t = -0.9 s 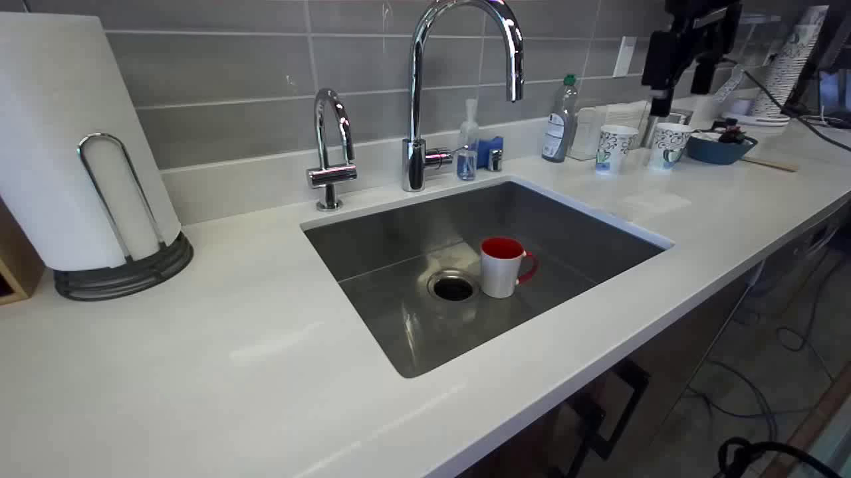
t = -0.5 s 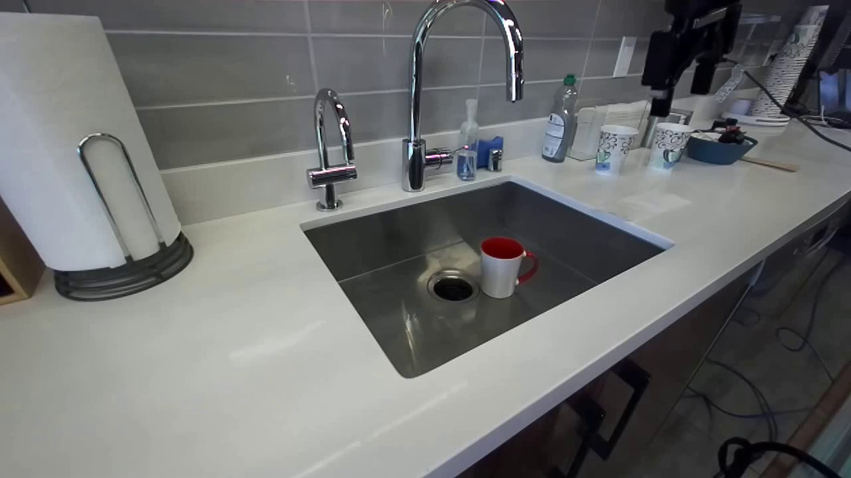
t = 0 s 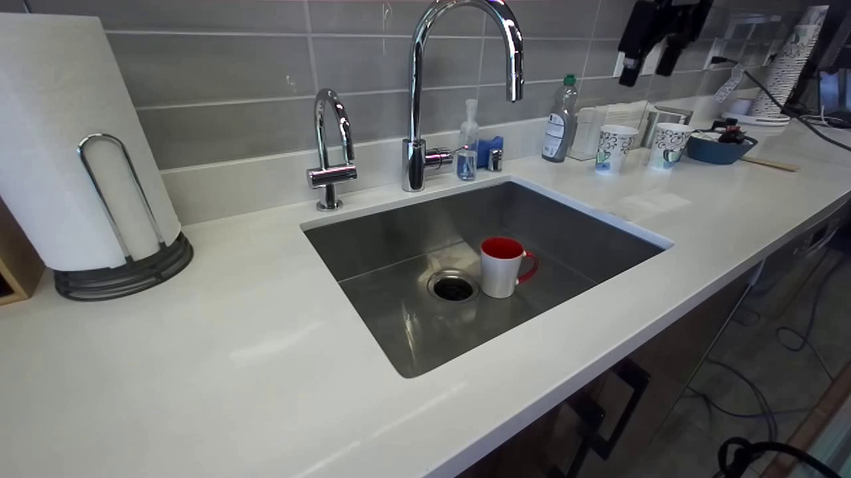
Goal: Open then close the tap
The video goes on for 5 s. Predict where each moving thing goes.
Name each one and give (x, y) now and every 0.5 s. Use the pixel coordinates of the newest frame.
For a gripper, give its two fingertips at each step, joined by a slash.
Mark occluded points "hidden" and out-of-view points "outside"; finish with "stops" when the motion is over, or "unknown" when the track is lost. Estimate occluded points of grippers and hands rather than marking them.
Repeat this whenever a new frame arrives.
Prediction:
gripper: (661, 74)/(627, 84) (635, 78)/(610, 72) (566, 116)/(542, 105) (517, 140)/(496, 129) (513, 140)/(492, 129) (492, 150)/(470, 141) (487, 149)/(467, 143) (482, 151)/(468, 146) (483, 155)/(466, 146) (479, 159)/(462, 145) (472, 163)/(462, 155)

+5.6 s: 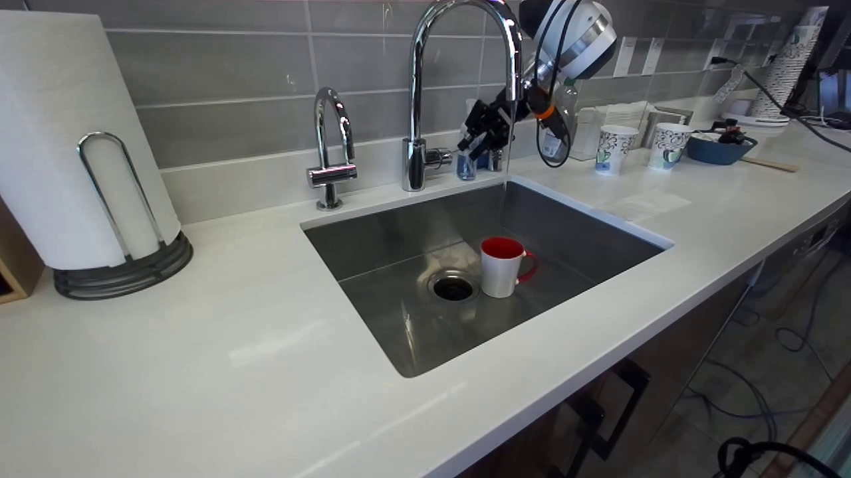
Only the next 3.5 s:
gripper: (472, 160)/(462, 152) (472, 156)/(457, 141) (461, 154)/(454, 148) (456, 149)/(452, 144) (474, 147)/(459, 133) (520, 135)/(498, 121) (563, 101)/(546, 87) (569, 75)/(561, 67)

